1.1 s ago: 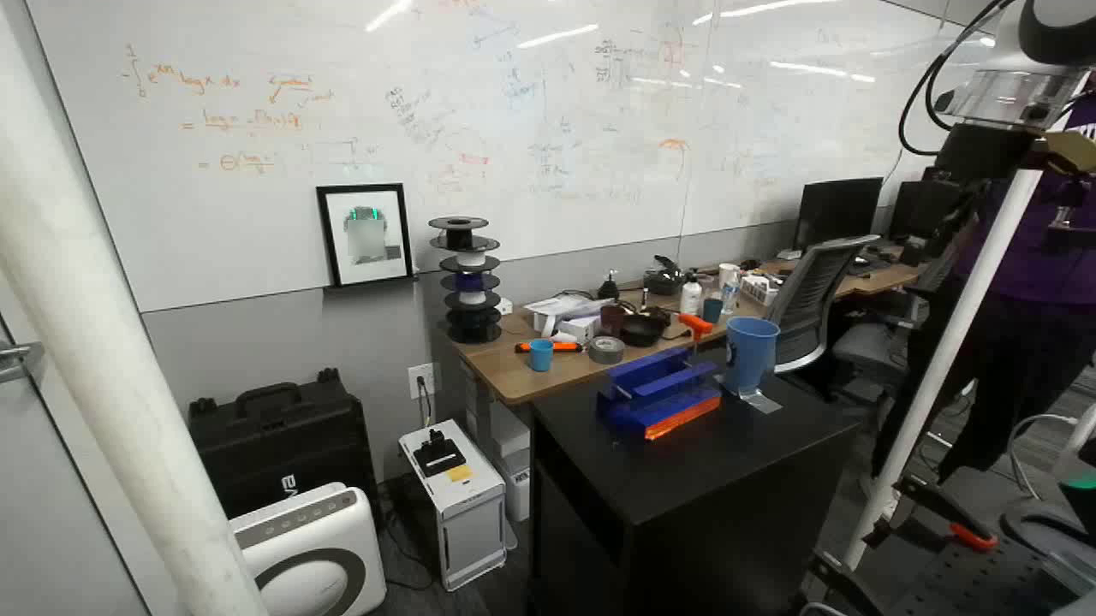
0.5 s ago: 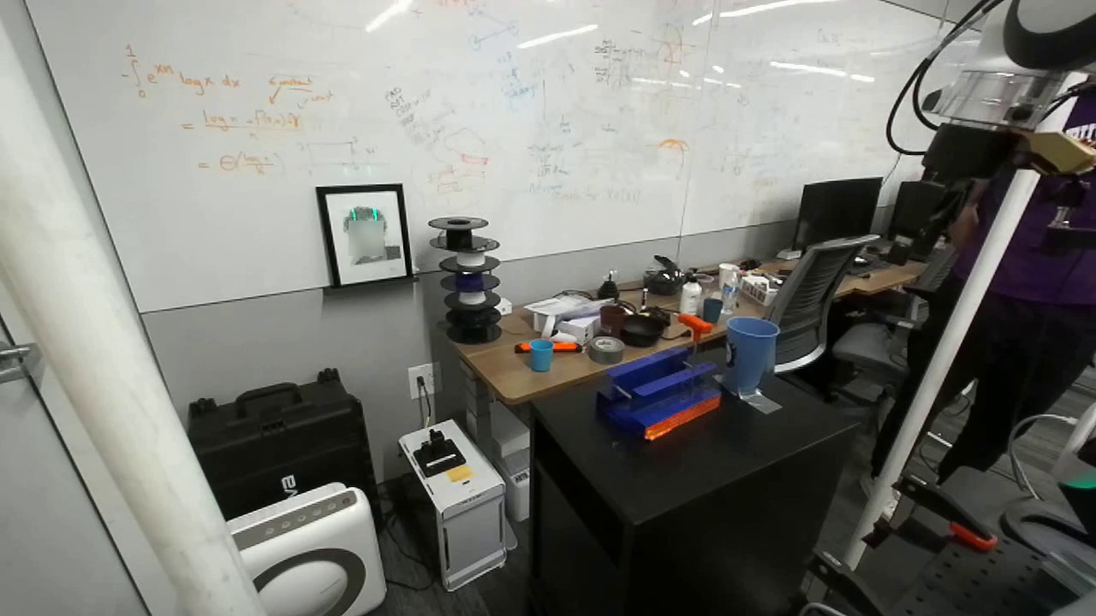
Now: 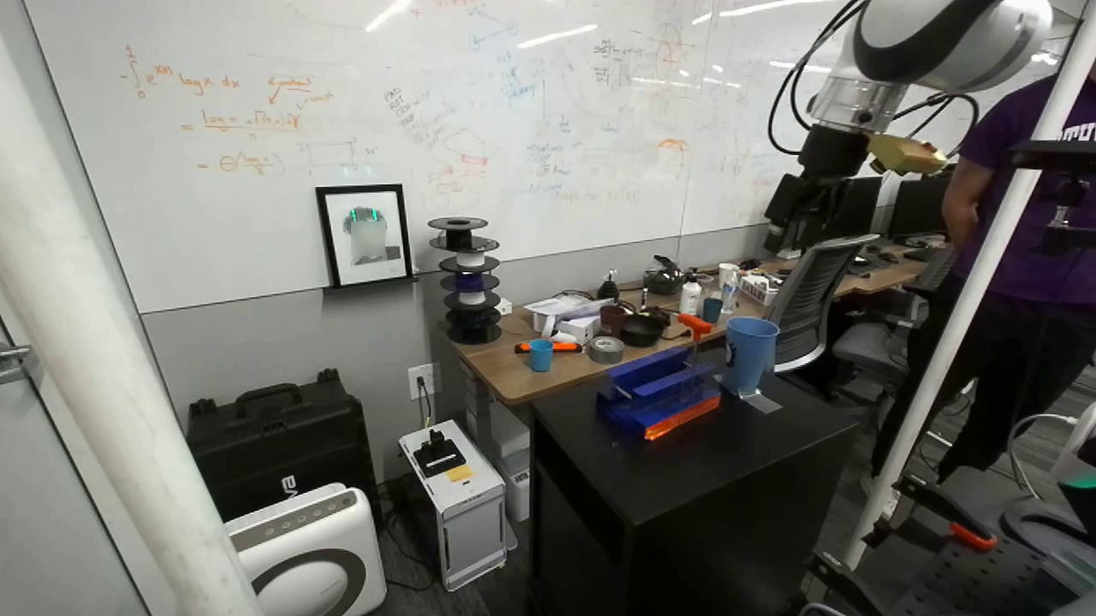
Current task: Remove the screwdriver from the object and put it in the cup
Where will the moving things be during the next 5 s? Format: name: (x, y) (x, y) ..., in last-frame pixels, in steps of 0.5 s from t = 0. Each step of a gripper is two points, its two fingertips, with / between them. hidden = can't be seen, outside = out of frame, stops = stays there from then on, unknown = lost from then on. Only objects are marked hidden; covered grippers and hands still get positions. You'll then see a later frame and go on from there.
orange T-handle screwdriver: (695, 347) (695, 347) (695, 347) (695, 347) (701, 346) (710, 343) (721, 329) (734, 300) (752, 276) (779, 268) (756, 316)
gripper: (805, 246)/(774, 252) (754, 282)/(720, 285) (716, 313)/(681, 319) (706, 338)/(684, 343) (710, 339)/(702, 342) (721, 329)/(714, 332) (736, 314)/(728, 317) (749, 293)/(744, 296) (769, 250)/(764, 252) (800, 253)/(794, 255) (771, 296)/(765, 298)

